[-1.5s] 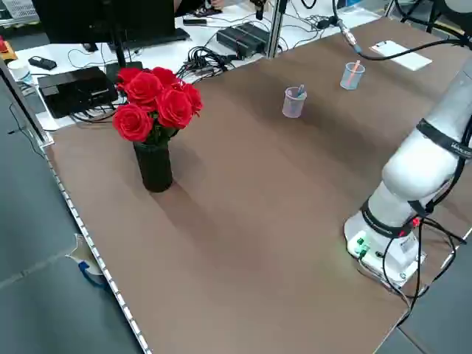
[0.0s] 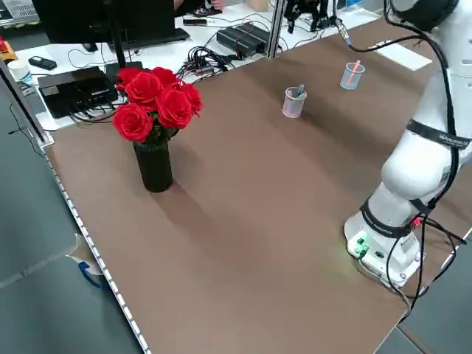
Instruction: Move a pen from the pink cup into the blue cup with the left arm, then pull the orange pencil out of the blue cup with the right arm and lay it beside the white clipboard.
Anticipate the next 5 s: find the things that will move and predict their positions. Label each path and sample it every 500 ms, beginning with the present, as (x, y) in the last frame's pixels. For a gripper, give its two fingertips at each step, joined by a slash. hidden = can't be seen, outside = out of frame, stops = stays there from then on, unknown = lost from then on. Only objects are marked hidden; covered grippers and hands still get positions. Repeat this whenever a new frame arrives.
blue pen: (296, 98) (296, 98) (296, 98) (296, 98) (296, 98) (296, 98) (296, 95) (296, 90) (304, 79) (324, 57) (345, 44)
left gripper: (291, 32)/(313, 31) (291, 50)/(311, 50) (292, 67)/(309, 69) (293, 82)/(307, 84) (294, 83)/(306, 86) (296, 85)/(305, 88) (296, 83)/(304, 85) (297, 79)/(303, 81) (306, 68)/(310, 69) (325, 43)/(330, 44) (346, 29)/(350, 30)

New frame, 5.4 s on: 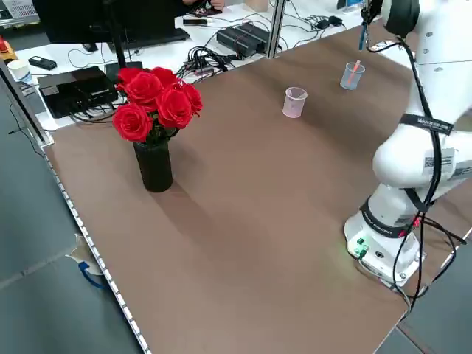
blue pen: (362, 38) (359, 48) (357, 58) (354, 68) (349, 74) stops
left gripper: (363, 24)/(367, 26) (361, 34)/(365, 36) (359, 44)/(363, 45) (357, 51)/(363, 54) (351, 48)/(366, 53) (338, 35)/(360, 39) (331, 23)/(351, 25) (323, 11)/(343, 10) (291, 15)/(312, 11) (260, 22)/(283, 15) (260, 19)/(284, 12)
right gripper: outside outside outside outside outside outside outside (359, 34)/(367, 38) (357, 43)/(365, 48) (355, 53)/(363, 58) (355, 56)/(362, 61)

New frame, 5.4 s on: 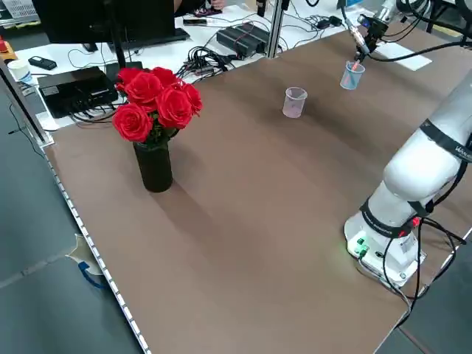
orange pencil: (353, 72) (353, 72) (353, 72) (352, 72) (352, 72) (354, 68) (356, 63) (363, 55) (378, 41) (400, 40) (397, 48)
right gripper: (355, 59)/(361, 63) (355, 60)/(361, 63) (355, 60)/(360, 63) (356, 61)/(359, 63) (356, 62)/(358, 63) (358, 58)/(360, 59) (359, 54)/(362, 55) (366, 45)/(369, 47) (381, 29)/(383, 31) (399, 28)/(403, 29) (395, 37)/(399, 38)

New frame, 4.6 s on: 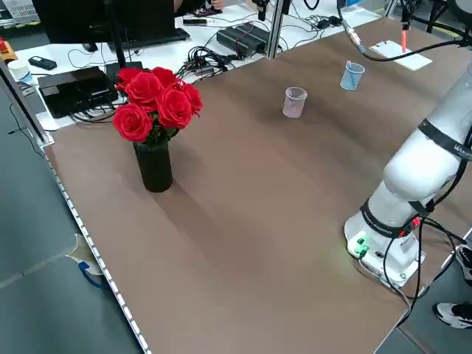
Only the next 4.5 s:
orange pencil: (404, 41) (395, 50) (388, 56) (385, 58) (381, 59) stops
right gripper: (403, 29)/(407, 29) (393, 39)/(397, 40) (385, 47)/(388, 48) (379, 50)/(382, 51) (373, 53)/(376, 53) (369, 52)/(374, 52) (368, 49)/(375, 48) outside outside outside

